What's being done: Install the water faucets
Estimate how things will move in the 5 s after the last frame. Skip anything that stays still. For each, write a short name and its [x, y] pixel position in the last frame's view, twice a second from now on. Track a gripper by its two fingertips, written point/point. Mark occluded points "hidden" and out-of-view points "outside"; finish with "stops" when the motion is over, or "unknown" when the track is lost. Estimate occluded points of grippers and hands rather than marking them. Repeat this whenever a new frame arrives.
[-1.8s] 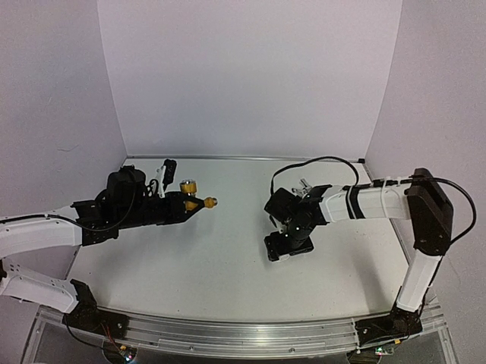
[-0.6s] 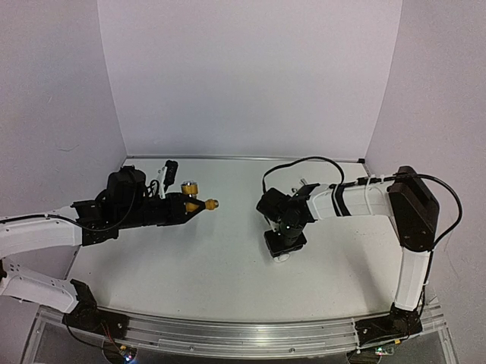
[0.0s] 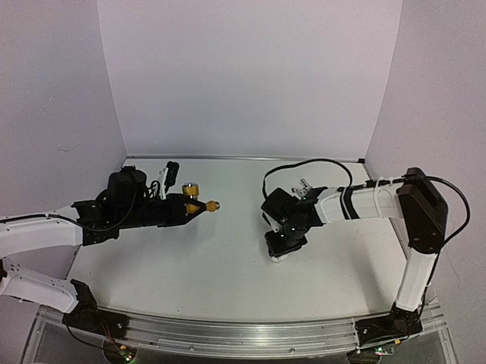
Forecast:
yellow faucet with chrome cap: [198, 202] [204, 180] [204, 173] [203, 172] [203, 173] [203, 176] [207, 179] [208, 182] [195, 181] [181, 186] [183, 190]
white pipe elbow fitting: [280, 253] [267, 198] [260, 178] [254, 172] [251, 171] [251, 176] [252, 183] [252, 187] [254, 193] [270, 227] [285, 254]
robot's left gripper: [200, 209]/[204, 207] [212, 186]/[213, 184] [214, 176]/[212, 174] [214, 178]/[212, 176] [214, 182]/[213, 181] [213, 183]/[214, 184] [216, 190]/[217, 190] [219, 194]/[220, 193] [204, 188]/[207, 187] [182, 191]/[187, 190] [185, 197]/[191, 196]
robot's right gripper: [271, 253]/[280, 250] [260, 191]/[266, 186] [254, 175]/[253, 170] [248, 168]/[246, 163] [247, 168]/[244, 166] [244, 171]/[241, 171] [246, 182]/[244, 180] [247, 188]/[246, 185] [244, 180]/[243, 182] [268, 227]/[278, 225] [272, 257]/[284, 250]

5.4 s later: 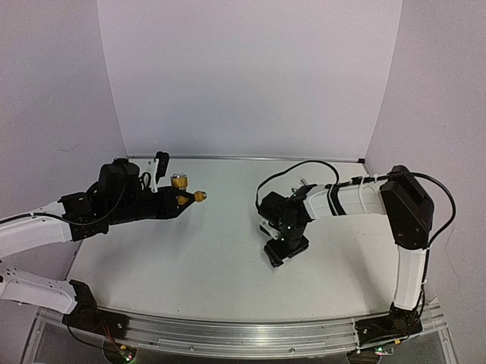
yellow faucet with chrome cap: [185, 192] [185, 192] [185, 192] [189, 191] [196, 185] [207, 176] [208, 177] [205, 177] [200, 173] [195, 169] [192, 167]
white pipe elbow fitting: [285, 254] [283, 253] [283, 253] [282, 249] [274, 225] [261, 184] [259, 176] [255, 177] [249, 176] [244, 175] [241, 171]
robot's left gripper: [187, 199]/[193, 199] [188, 199]/[193, 199] [188, 199]/[194, 199] [188, 199]/[194, 199] [208, 184]/[210, 183] [218, 181]/[217, 181] [218, 185]/[217, 184] [215, 182]/[214, 181] [212, 181]/[211, 180] [204, 171]/[204, 172] [203, 170]/[204, 174]
robot's right gripper: [273, 265]/[290, 255] [273, 254]/[289, 248] [274, 257]/[290, 251] [275, 257]/[284, 253] [258, 200]/[264, 196] [249, 183]/[248, 179] [250, 180]/[246, 176] [244, 182]/[242, 177] [239, 187]/[238, 182] [230, 175]/[229, 174] [229, 174]/[227, 175]

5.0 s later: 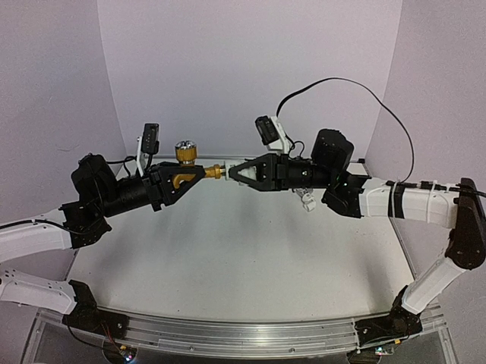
yellow faucet with chrome cap: [192, 167] [191, 166] [194, 159] [190, 173] [196, 163] [191, 141] [222, 165] [220, 166] [218, 162] [215, 154] [213, 145]
white pipe elbow fitting: [241, 171] [239, 172] [240, 165] [233, 171] [250, 171] [271, 165] [262, 174] [258, 174] [254, 165] [253, 158] [253, 153]
robot's left gripper: [203, 170]/[204, 173] [203, 168]/[204, 175] [208, 161]/[209, 174] [210, 165]/[208, 178] [208, 172]/[208, 184] [201, 145]/[202, 140] [225, 168]/[224, 158] [226, 170]/[225, 160] [225, 167]/[223, 158] [223, 159]/[222, 150] [222, 150]/[221, 142]
robot's right gripper: [229, 174]/[227, 175] [227, 172]/[225, 176] [229, 165]/[224, 171] [223, 160]/[219, 171] [233, 175]/[231, 185] [263, 167]/[261, 162] [253, 184]/[254, 170] [248, 184]/[250, 170] [245, 175]/[247, 162] [241, 167]/[242, 155] [241, 159]/[241, 151]

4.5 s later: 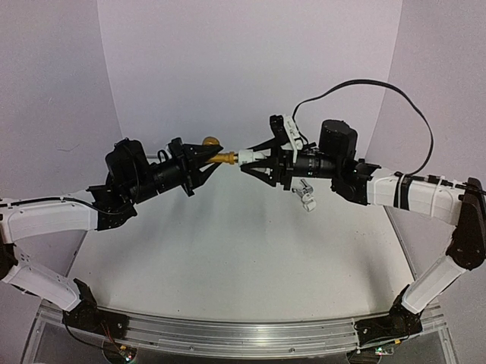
yellow faucet with chrome cap: [215, 154] [213, 145] [210, 137] [210, 132] [210, 133] [209, 141] [201, 173] [204, 145] [200, 175] [205, 181] [206, 177]
white pipe elbow fitting: [253, 158] [253, 153] [254, 147] [254, 146] [253, 150] [250, 158] [234, 194] [238, 165] [232, 182] [238, 188] [238, 187]
robot's left gripper: [223, 159]/[222, 150] [222, 150]/[221, 142] [221, 143]/[221, 137] [223, 137]/[224, 136] [233, 139]/[233, 151] [225, 142]/[221, 155] [210, 173]/[207, 183] [212, 150]/[213, 149] [205, 179]/[206, 170] [211, 186]/[212, 177] [211, 185]/[212, 176]
robot's right gripper: [241, 167]/[242, 155] [241, 159]/[241, 151] [241, 150]/[239, 147] [243, 146]/[239, 147] [250, 147]/[241, 152] [245, 148]/[237, 158] [244, 161]/[237, 190] [270, 176]/[271, 183] [248, 207]/[259, 168] [235, 203]/[240, 171] [235, 198]/[238, 179]

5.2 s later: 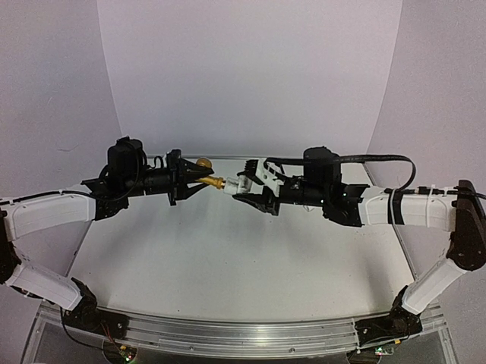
yellow faucet with chrome cap: [207, 175] [210, 172] [198, 152] [198, 161] [198, 170] [205, 182] [209, 175] [208, 164] [201, 170] [205, 152] [208, 171]
white pipe elbow fitting: [238, 186] [236, 199] [238, 175] [233, 179] [228, 184] [235, 192] [239, 189] [241, 186] [239, 194] [236, 172] [237, 191]
robot's left gripper: [211, 180]/[212, 172] [219, 178]/[219, 184] [210, 154]/[205, 165] [211, 137]/[212, 135] [203, 178]/[203, 170] [212, 190]/[213, 181] [216, 183]/[217, 174] [220, 166]/[220, 170] [213, 174]/[208, 184] [214, 156]/[215, 153] [216, 179]/[217, 174]
robot's right gripper: [234, 196]/[238, 177] [235, 205]/[237, 194] [242, 168]/[236, 180] [261, 169]/[270, 163] [235, 221]/[246, 179] [228, 212]/[235, 183] [230, 196]/[234, 183] [238, 182]/[240, 173] [248, 160]/[248, 174] [240, 193]/[254, 166] [232, 199]/[243, 175]

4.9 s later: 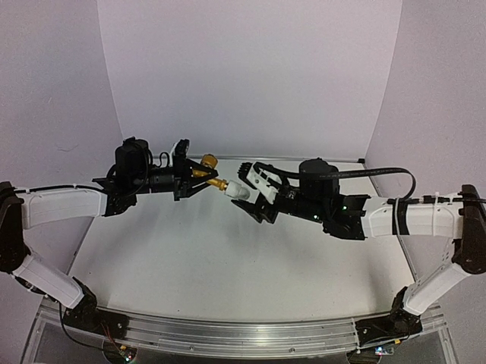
yellow faucet with chrome cap: [208, 171] [211, 171] [213, 171] [218, 173] [228, 162] [239, 164] [227, 176] [221, 174] [219, 164] [217, 160] [209, 167]
white pipe elbow fitting: [237, 191] [239, 193] [241, 194] [248, 197] [265, 180] [273, 176] [265, 181] [258, 181] [260, 175] [256, 173] [242, 179]
robot's left gripper: [215, 179]/[216, 174] [217, 180]/[218, 175] [218, 178]/[219, 173] [225, 178]/[222, 185] [217, 162]/[210, 181] [210, 184]/[214, 159] [226, 196]/[231, 166] [226, 179]/[228, 174] [229, 170]/[223, 180] [227, 159]/[226, 169] [214, 180]/[217, 176]
robot's right gripper: [233, 201]/[245, 175] [229, 197]/[239, 176] [229, 197]/[235, 186] [238, 202]/[237, 199] [252, 185]/[252, 181] [264, 180]/[269, 169] [251, 192]/[256, 179] [246, 189]/[250, 178] [250, 183]/[248, 181] [250, 166]/[249, 178] [259, 193]/[272, 175]

